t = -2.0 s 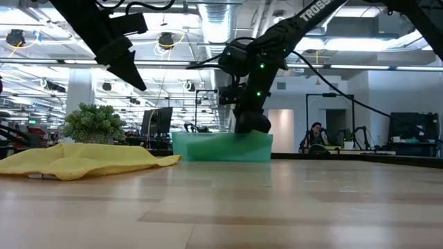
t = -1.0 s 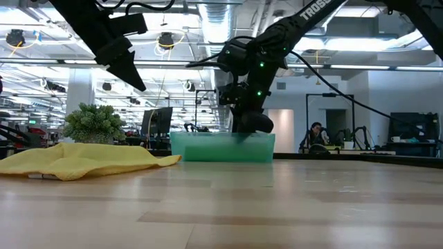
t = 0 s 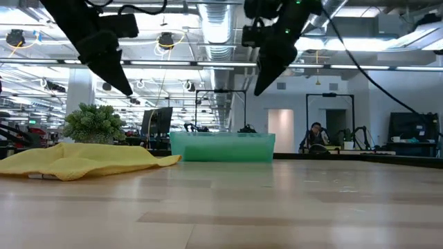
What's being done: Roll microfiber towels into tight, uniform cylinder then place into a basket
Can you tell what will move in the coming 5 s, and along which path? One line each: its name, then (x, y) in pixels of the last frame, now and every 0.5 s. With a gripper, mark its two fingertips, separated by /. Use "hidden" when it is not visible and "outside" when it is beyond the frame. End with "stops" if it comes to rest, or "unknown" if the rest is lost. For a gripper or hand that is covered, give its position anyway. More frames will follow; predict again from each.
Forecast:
yellow microfiber towel: (78, 162) (78, 162) (78, 162) (78, 162) (78, 162) (76, 162) (76, 163) (79, 167) (92, 175) (113, 178) (118, 178)
robot's left gripper: (130, 94)/(130, 94) (112, 109)/(111, 108) (112, 111)/(113, 109) (99, 119)/(102, 115) (101, 118)/(104, 114) (102, 117)/(104, 114) (102, 117)/(105, 114) (102, 117)/(105, 114) (108, 114)/(112, 111) (131, 119)/(134, 117) (139, 143)/(134, 140)
robot's right gripper: (255, 94)/(255, 94) (203, 67)/(203, 70) (138, 93)/(143, 93) (152, 118)/(157, 119) (155, 150)/(160, 149) (167, 162)/(173, 161) (173, 169)/(179, 168) (189, 186)/(194, 183) (213, 190)/(213, 187) (240, 142)/(239, 141) (291, 149)/(287, 145)

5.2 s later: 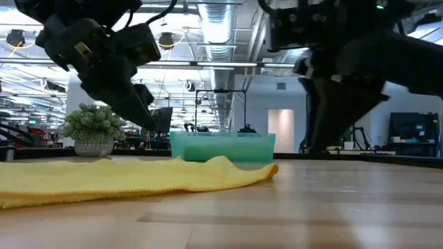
yellow microfiber towel: (118, 178) (128, 177) (138, 176) (154, 170) (154, 170) (154, 170) (154, 170) (158, 170) (177, 171) (196, 172) (215, 173)
robot's left gripper: (155, 129)/(148, 123) (181, 160)/(174, 157) (209, 174)/(208, 173) (214, 162)/(222, 162) (203, 123)/(207, 124) (130, 114)/(133, 119) (106, 114)/(108, 119) (106, 114)/(108, 120) (105, 117)/(105, 123) (123, 114)/(118, 119) (85, 91)/(64, 90)
robot's right gripper: (314, 151)/(308, 145) (331, 128)/(326, 121) (335, 109)/(333, 105) (331, 109)/(329, 105) (315, 101)/(315, 100) (259, 76)/(259, 82) (203, 132)/(204, 135) (244, 179)/(243, 179) (339, 178)/(332, 175) (359, 110)/(351, 109) (440, 91)/(418, 94)

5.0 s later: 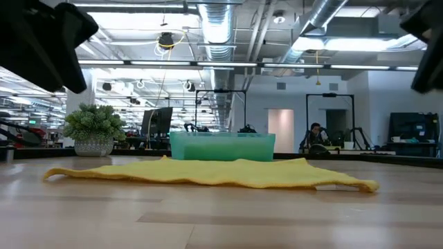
yellow microfiber towel: (215, 173) (215, 173) (215, 173) (215, 173) (215, 173) (215, 173) (210, 173) (209, 173) (221, 161) (246, 136) (253, 134)
robot's left gripper: (85, 91)/(64, 90) (72, 131)/(43, 140) (83, 152)/(61, 167) (89, 166)/(72, 181) (83, 177)/(82, 178) (82, 172)/(82, 172) (74, 174)/(73, 174) (74, 173)/(74, 173) (65, 153)/(65, 153) (71, 39)/(71, 39) (139, 62)/(139, 62)
robot's right gripper: (440, 91)/(418, 94) (410, 48)/(386, 59) (394, 56)/(372, 65) (396, 143)/(372, 138) (380, 161)/(360, 153) (383, 153)/(347, 140) (361, 192)/(333, 172) (344, 186)/(337, 181) (370, 173)/(369, 173) (441, 48)/(434, 50) (368, 105)/(367, 105)

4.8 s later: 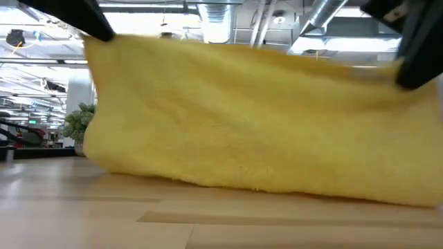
yellow microfiber towel: (256, 123) (248, 150) (252, 158) (251, 172) (251, 173) (251, 173) (243, 171) (235, 168) (230, 167) (227, 168) (199, 172)
robot's left gripper: (114, 40)/(114, 40) (150, 95)/(150, 95) (160, 115)/(160, 115) (159, 115)/(159, 120) (156, 124)/(156, 130) (197, 150)/(198, 153) (183, 169)/(184, 173) (190, 156)/(189, 163) (252, 126)/(256, 130) (259, 169)/(262, 177) (163, 177)/(146, 190)
robot's right gripper: (403, 82)/(401, 83) (349, 133)/(349, 132) (344, 148)/(344, 146) (331, 147)/(332, 142) (367, 153)/(364, 142) (362, 100)/(360, 91) (313, 56)/(319, 50) (310, 52)/(316, 47) stops

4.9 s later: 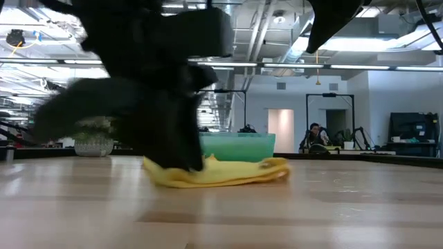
yellow microfiber towel: (215, 172) (132, 174) (132, 174) (132, 174) (132, 174) (132, 174) (131, 174) (130, 173) (129, 173) (130, 162) (132, 149)
robot's left gripper: (187, 184)/(175, 197) (133, 115)/(114, 128) (37, 70)/(0, 81) (34, 109)/(5, 125) (33, 155)/outside (35, 55)/(19, 54) (51, 99)/(21, 99) (77, 104)/(42, 105) (88, 161)/(59, 178) (90, 186)/(69, 203) (40, 159)/(39, 159)
robot's right gripper: (310, 53)/(316, 48) (306, 52)/(312, 47) (288, 29)/(288, 31) (252, 38)/(242, 45) (221, 134)/(210, 121) (197, 125)/(189, 115) (195, 131)/(184, 123) (200, 140)/(189, 131) (205, 186)/(193, 170) (207, 187)/(201, 178) (214, 176)/(212, 174)

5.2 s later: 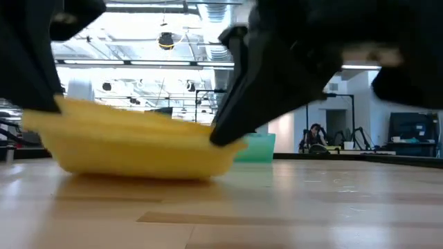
yellow microfiber towel: (133, 144) (135, 105) (126, 111) (124, 142) (124, 155) (127, 158) (123, 159) (120, 163) stops
robot's left gripper: (53, 118)/(53, 118) (49, 5)/(49, 5) (74, 39)/(74, 39) (96, 107)/(96, 107) (98, 125)/(98, 125) (100, 132)/(98, 138) (98, 124)/(93, 139) (107, 85)/(104, 100) (72, 42)/(74, 45) (77, 77)/(79, 73) (97, 40)/(96, 38)
robot's right gripper: (219, 146)/(218, 145) (236, 48)/(235, 47) (194, 67)/(194, 66) (182, 95)/(183, 95) (185, 142)/(185, 141) (184, 139)/(185, 138) (185, 146)/(189, 137) (213, 127)/(215, 120) (270, 132)/(269, 123) (301, 120)/(303, 115) (254, 86)/(258, 91)

